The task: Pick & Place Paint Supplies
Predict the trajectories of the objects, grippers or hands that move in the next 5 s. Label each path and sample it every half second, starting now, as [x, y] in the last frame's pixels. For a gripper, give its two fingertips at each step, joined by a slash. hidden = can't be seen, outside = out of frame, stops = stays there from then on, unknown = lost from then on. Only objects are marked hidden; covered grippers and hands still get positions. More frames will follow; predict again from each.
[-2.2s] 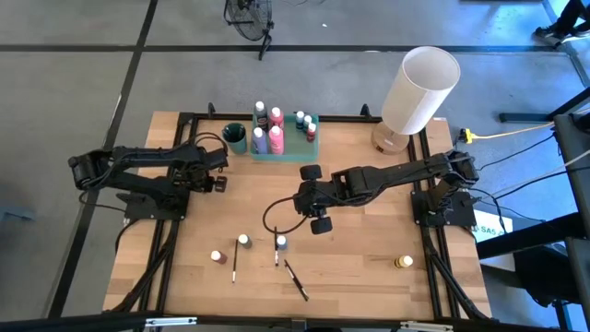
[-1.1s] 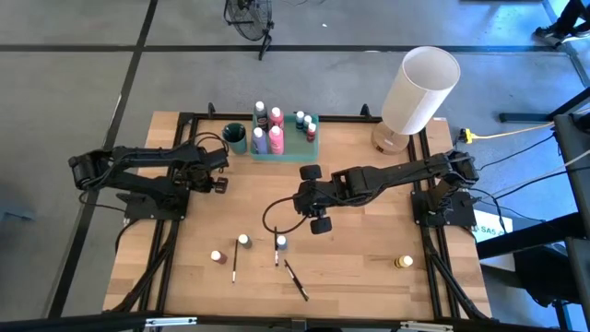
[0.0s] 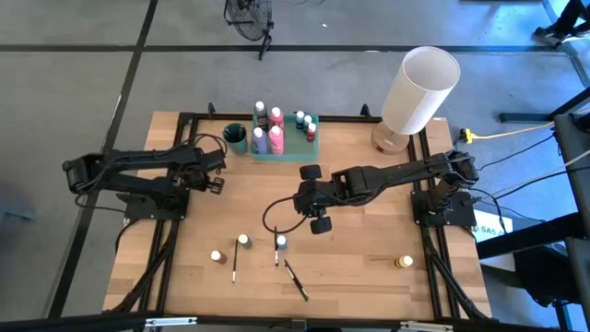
thin black paintbrush: hidden hidden hidden hidden [205, 105] [219, 101] [223, 111] hidden hidden hidden hidden
robot's left gripper: [201, 188]/[201, 188] [196, 181]/[196, 181] [198, 167]/[198, 167] [194, 150]/[194, 150] [194, 115]/[194, 115] [195, 91]/[195, 91] [196, 101]/[195, 101] [193, 100]/[193, 100] [201, 101]/[201, 101] [212, 107]/[212, 107] [214, 108]/[214, 108]

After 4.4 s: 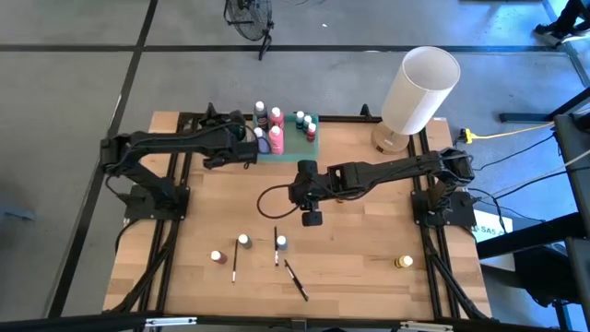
robot's left gripper: [211, 106]/[211, 106] [213, 108]/[213, 108] [216, 110]/[216, 110] [225, 113]/[225, 113] [227, 113]/[225, 114] [225, 106]/[222, 109] [235, 121]/[234, 125] [242, 160]/[243, 165] [240, 164]/[243, 175] [237, 181]/[238, 200] [236, 203]/[236, 222]

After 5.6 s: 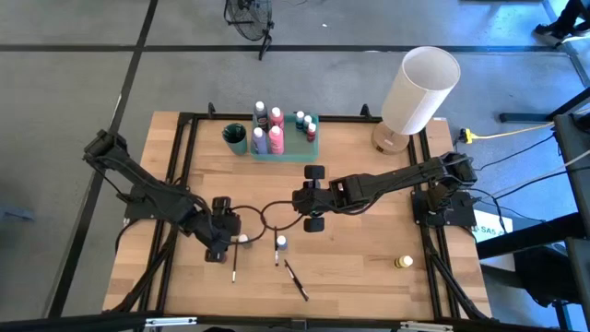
robot's left gripper: [236, 225]/[234, 242] [239, 230]/[237, 247] [240, 230]/[239, 247] [244, 232]/[242, 248] [246, 233]/[244, 250] [246, 233]/[245, 249] [247, 234]/[245, 250] [248, 234]/[246, 250] [248, 236]/[246, 248] stops

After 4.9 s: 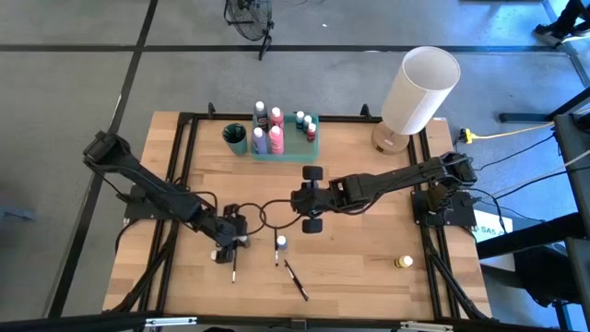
small gray paint bottle: [243, 240] hidden hidden hidden hidden [268, 207] [270, 209] [273, 212] stops
robot's left gripper: [246, 237]/[245, 245] [245, 229]/[244, 238] [251, 217]/[250, 226] [254, 208]/[253, 217] [258, 202]/[258, 211] [271, 200]/[271, 210] [279, 198]/[279, 208] [283, 204]/[282, 214] stops
robot's right gripper: [296, 203]/[296, 194] [292, 216]/[291, 207] [285, 216]/[285, 207] [282, 210]/[282, 199] [276, 211]/[277, 191] [273, 220]/[271, 199] [272, 220]/[270, 199] [273, 222]/[270, 201] [272, 219]/[270, 203] stops

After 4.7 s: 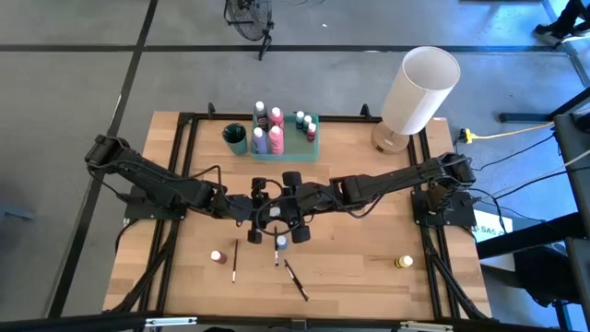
small gray paint bottle: [276, 215] [276, 215] [276, 215] [275, 211] [283, 202] [298, 189] [312, 175] [318, 159] [340, 142] [355, 142] [363, 155]
robot's left gripper: [285, 204]/[284, 214] [286, 204]/[285, 214] [285, 204]/[284, 214] [284, 200]/[284, 212] [282, 192]/[282, 208] [273, 187]/[274, 202] [268, 194]/[268, 209] [264, 194]/[264, 209] [262, 196]/[261, 211] stops
robot's right gripper: [272, 218]/[270, 204] [272, 216]/[271, 206] [272, 215]/[271, 207] [273, 214]/[271, 206] [280, 208]/[280, 200] [299, 189]/[300, 182] [309, 173]/[312, 166] [314, 155]/[318, 148] [336, 141]/[341, 133] [348, 137]/[354, 130] [346, 133]/[352, 127]

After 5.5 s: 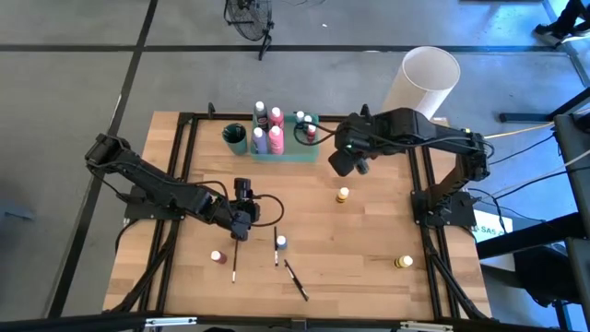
small gray paint bottle: [360, 163] [359, 159] [348, 153] [311, 144] stops
robot's right gripper: [345, 149]/[351, 144] [355, 158]/[361, 154] [338, 143]/[343, 138] [296, 140]/[300, 133] [306, 137]/[309, 131] [310, 136]/[314, 131] [312, 132]/[315, 128] [305, 132]/[308, 128] [308, 130]/[312, 126] [309, 134]/[314, 128] [308, 136]/[314, 129]

